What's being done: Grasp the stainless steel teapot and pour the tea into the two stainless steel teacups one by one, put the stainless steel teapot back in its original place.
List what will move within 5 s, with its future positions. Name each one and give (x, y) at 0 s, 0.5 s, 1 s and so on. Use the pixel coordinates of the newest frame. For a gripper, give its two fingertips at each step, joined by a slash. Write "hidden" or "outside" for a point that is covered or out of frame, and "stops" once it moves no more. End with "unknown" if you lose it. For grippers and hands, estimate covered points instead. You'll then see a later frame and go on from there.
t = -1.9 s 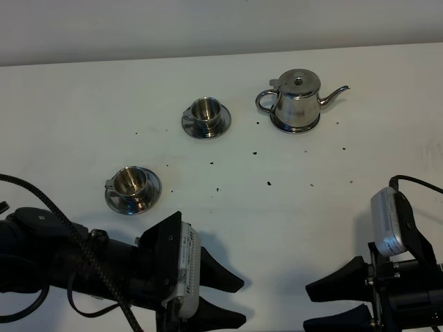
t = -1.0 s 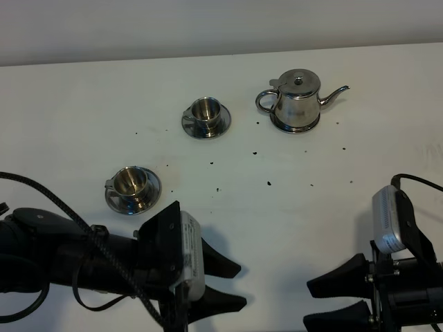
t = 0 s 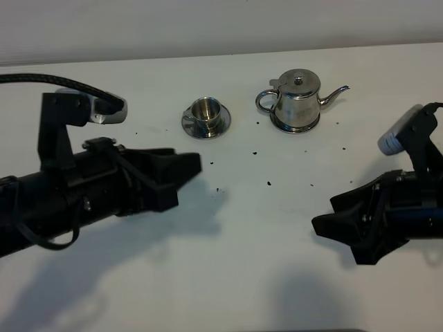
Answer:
left gripper: (174, 151)/(201, 162) (115, 211)/(132, 219) (56, 271)/(63, 277) outside outside outside outside outside outside outside outside
right gripper: (330, 201)/(312, 223) (332, 185)/(312, 207) (333, 170)/(313, 190) (333, 165)/(313, 185) (332, 166)/(312, 185) (331, 166)/(311, 185) (330, 163)/(310, 181) (315, 149)/(294, 165) (273, 120)/(253, 130) (231, 91)/(211, 95) (238, 98)/(219, 104)

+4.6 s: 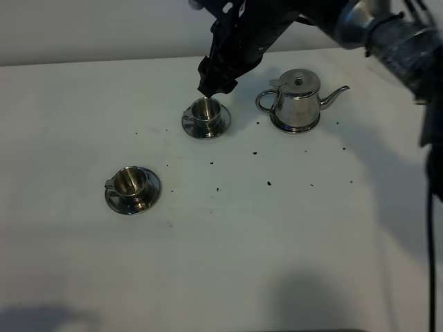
right gripper: (228, 91)/(208, 95) (242, 101)/(224, 107) (256, 111)/(240, 119) (263, 120)/(249, 127) (260, 127)/(247, 133) (250, 130)/(237, 136) (245, 125)/(232, 134) (265, 128)/(252, 135) (271, 128)/(257, 135) (277, 130)/(263, 136) (284, 135)/(269, 141)

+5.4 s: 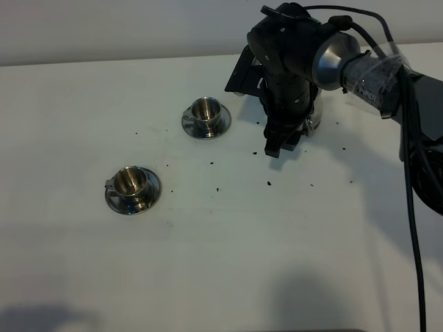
right gripper: (292, 147)/(276, 151) (303, 153)/(285, 155) (327, 111)/(296, 118) (321, 115)/(290, 119) (320, 111)/(288, 116) (324, 104)/(291, 114) (327, 112)/(295, 121) (324, 121)/(295, 127) (321, 122)/(299, 126) (318, 122)/(302, 125) (317, 121)/(305, 123)

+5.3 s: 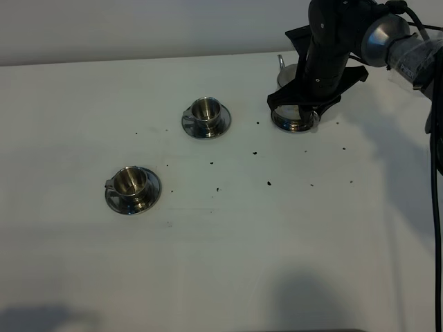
stainless steel teapot: (295, 95) (296, 87) (269, 72) (255, 79) (242, 86) (239, 91) (242, 90) (245, 85) (246, 81) (246, 78) (246, 76)
right gripper: (316, 119)/(307, 122) (317, 113)/(309, 116) (295, 95)/(287, 99) (283, 94)/(277, 98) (274, 94)/(267, 99) (270, 97)/(264, 102) (272, 91)/(266, 96) (273, 80)/(268, 85) (274, 73)/(269, 77) (276, 67)/(271, 72) (278, 62)/(272, 66)

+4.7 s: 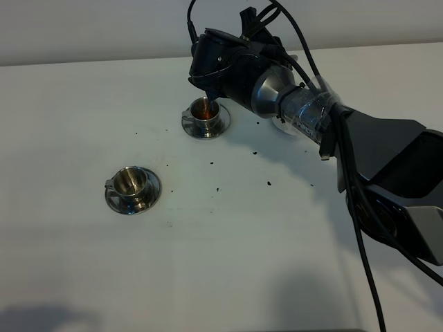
stainless steel teapot: (246, 77) (246, 75) (245, 75) (245, 74) (243, 78) (240, 83) (231, 83) (216, 72) (228, 113) (215, 137) (192, 149)
right gripper: (277, 64)/(272, 69) (278, 60)/(273, 64) (277, 59)/(272, 63) (276, 58)/(271, 61) (273, 66)/(268, 70) (270, 77)/(265, 83) (261, 86)/(255, 92) (251, 88)/(244, 93) (265, 131)/(256, 136) (254, 154)/(246, 159) (233, 165)/(225, 170)

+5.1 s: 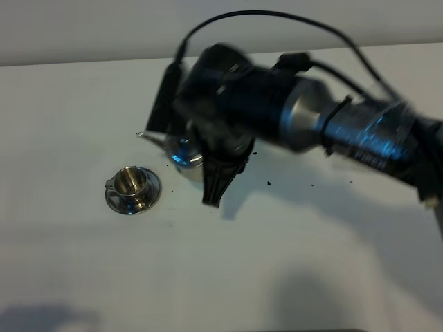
stainless steel teapot: (188, 151) (182, 157) (179, 159) (176, 158) (173, 154) (170, 150) (167, 146) (165, 141) (161, 136) (159, 131) (158, 129)
right gripper: (229, 167)/(222, 172) (220, 164)/(214, 169) (214, 157)/(208, 163) (209, 149)/(204, 154) (207, 140)/(201, 143) (203, 133)/(198, 134) (200, 128)/(193, 126) (194, 118)/(188, 115) (190, 109)/(182, 105) (188, 103)/(179, 98) (187, 99)/(176, 93)

